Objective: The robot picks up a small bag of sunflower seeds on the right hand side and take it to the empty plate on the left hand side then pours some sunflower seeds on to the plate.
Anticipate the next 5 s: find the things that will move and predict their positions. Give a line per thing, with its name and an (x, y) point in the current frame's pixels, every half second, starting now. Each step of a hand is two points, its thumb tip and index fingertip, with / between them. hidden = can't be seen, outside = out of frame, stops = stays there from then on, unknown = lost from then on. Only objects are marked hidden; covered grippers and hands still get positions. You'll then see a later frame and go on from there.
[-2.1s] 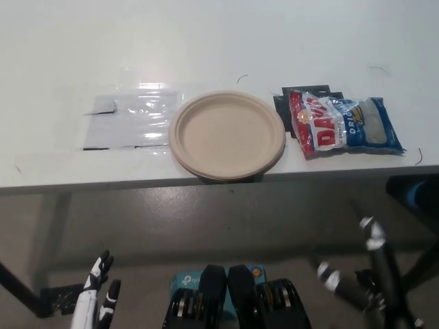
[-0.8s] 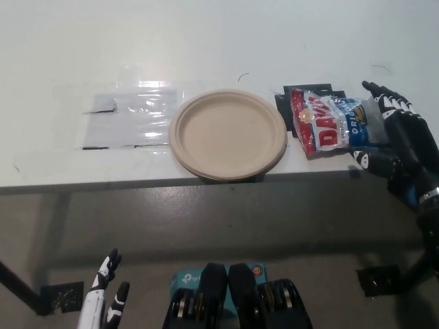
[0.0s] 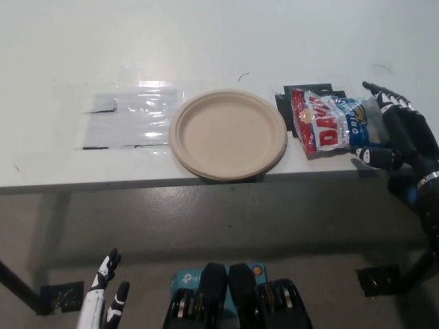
red, white and blue sunflower seed bag: (344, 123) (344, 123) (344, 123) (344, 123) (344, 123) (344, 123) (344, 122) (347, 108) (355, 99) (324, 109) (296, 120)
left robot hand: (126, 282)/(115, 250) (126, 282)/(114, 249) (123, 282)/(113, 248) (123, 278)/(112, 244) (123, 278)/(112, 244) (123, 277)/(112, 243) (123, 277)/(112, 243) (121, 278)/(110, 244) (119, 278)/(107, 244) (118, 280)/(106, 246) (118, 284)/(106, 251)
right robot hand: (352, 149)/(364, 84) (350, 146)/(358, 83) (348, 151)/(353, 88) (351, 153)/(354, 91) (353, 157)/(352, 95) (349, 158)/(347, 97) (346, 157)/(346, 96) (345, 134)/(354, 94) (354, 113)/(358, 90) (326, 124)/(333, 92) (300, 134)/(309, 92)

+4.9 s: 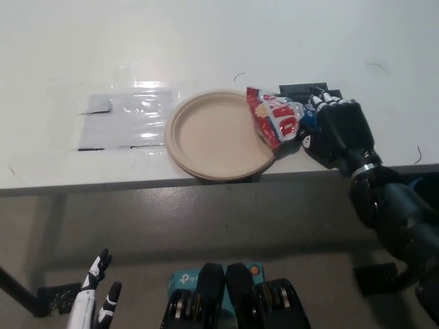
red, white and blue sunflower seed bag: (298, 119) (289, 121) (283, 117) (268, 109) (262, 107) (270, 94) (296, 103) (321, 104) (338, 102) (328, 112) (326, 114)
pile of sunflower seeds: hidden hidden (244, 131) (233, 132) (230, 137) stops
right robot hand: (301, 133)/(311, 90) (296, 137)/(300, 103) (292, 132)/(284, 100) (285, 122)/(273, 89) (280, 118)/(265, 86) (281, 105)/(273, 75) (300, 119)/(303, 70) (326, 120)/(327, 82) (344, 115)/(346, 77) (306, 139)/(300, 88) (283, 152)/(268, 107)

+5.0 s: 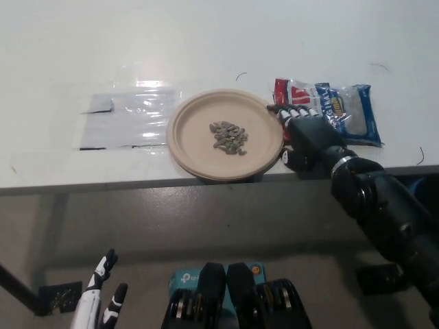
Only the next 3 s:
left robot hand: (123, 284)/(112, 250) (123, 280)/(112, 246) (124, 270)/(112, 236) (131, 254)/(120, 221) (136, 270)/(126, 236) (138, 283)/(128, 249) (139, 288)/(129, 254)
right robot hand: (283, 152)/(268, 107) (281, 166)/(265, 99) (301, 166)/(304, 69) (296, 246)/(326, 155) (296, 293)/(328, 217) (285, 314)/(316, 238) (281, 321)/(310, 245)

